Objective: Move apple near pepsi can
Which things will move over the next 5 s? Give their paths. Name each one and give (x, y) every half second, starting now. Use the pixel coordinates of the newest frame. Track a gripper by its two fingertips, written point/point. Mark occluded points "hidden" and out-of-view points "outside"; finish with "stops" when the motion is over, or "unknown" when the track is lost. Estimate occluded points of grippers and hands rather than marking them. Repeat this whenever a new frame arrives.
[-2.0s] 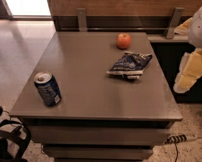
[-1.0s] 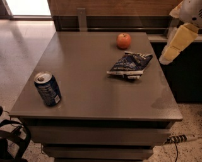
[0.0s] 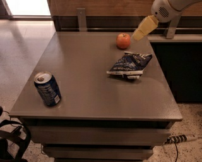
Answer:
robot gripper with yellow fingers: (134, 40)/(142, 21) (128, 41)/(135, 27) (125, 40)/(132, 27) (120, 40)/(127, 28) (116, 40)/(122, 30) (113, 42)/(119, 32) (112, 47)/(118, 36) (112, 49)/(118, 38) (112, 47)/(117, 38) stops

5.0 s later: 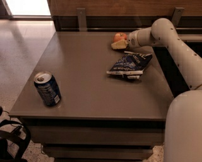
red apple: (121, 40) (120, 40) (120, 40) (120, 40) (130, 29) (141, 19) (145, 21) (141, 30) (129, 45) (115, 63) (102, 81)
robot gripper with yellow fingers: (112, 46)/(116, 39) (112, 46)/(116, 39) (112, 46)/(116, 39) (113, 46)/(116, 38) (122, 37)/(126, 28) (132, 28)/(136, 19) (134, 30)/(139, 19) (129, 40)/(134, 27) (118, 55)/(123, 41) (104, 74)/(110, 58) (92, 93)/(98, 76)

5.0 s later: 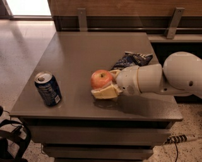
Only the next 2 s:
red apple: (102, 81) (91, 89) (82, 93) stops
robot gripper with yellow fingers: (92, 93)/(98, 76) (82, 102)/(87, 84) (73, 105)/(78, 87) stops

